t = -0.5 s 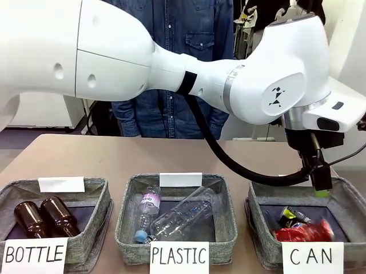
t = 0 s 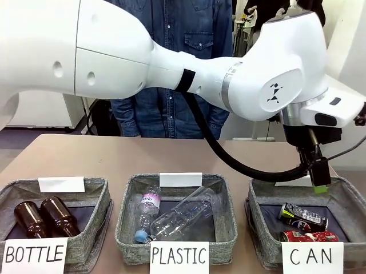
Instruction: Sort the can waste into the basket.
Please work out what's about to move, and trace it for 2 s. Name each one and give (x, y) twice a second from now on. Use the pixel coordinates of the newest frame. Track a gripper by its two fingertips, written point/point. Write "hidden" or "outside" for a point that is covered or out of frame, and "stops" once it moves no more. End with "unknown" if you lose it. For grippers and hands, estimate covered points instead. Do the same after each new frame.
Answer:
robot's left gripper: (322, 191)/(311, 165) (263, 158)/(249, 145) (142, 107)/(125, 115) (45, 93)/(37, 123) (65, 108)/(51, 133)
robot's right gripper: outside outside (280, 138)/(289, 97) (241, 120)/(248, 84) (240, 122)/(247, 86)

